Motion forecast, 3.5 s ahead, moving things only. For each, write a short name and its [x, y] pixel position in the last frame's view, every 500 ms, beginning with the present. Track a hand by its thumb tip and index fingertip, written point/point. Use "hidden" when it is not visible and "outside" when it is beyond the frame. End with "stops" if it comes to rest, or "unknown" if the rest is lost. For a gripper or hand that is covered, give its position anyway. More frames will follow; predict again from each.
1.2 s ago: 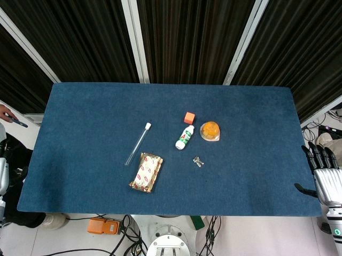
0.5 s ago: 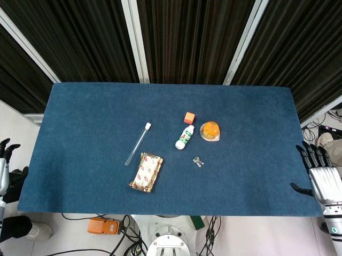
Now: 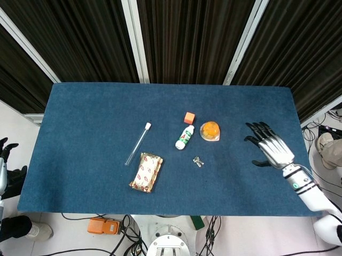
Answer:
right robot hand: [252, 162]/[244, 140] [216, 158]/[211, 149] [201, 158]/[197, 153] [198, 159]/[195, 154] [197, 159]/[194, 155] [196, 159]/[194, 156] [194, 156]/[192, 154] [185, 146]/[185, 143]

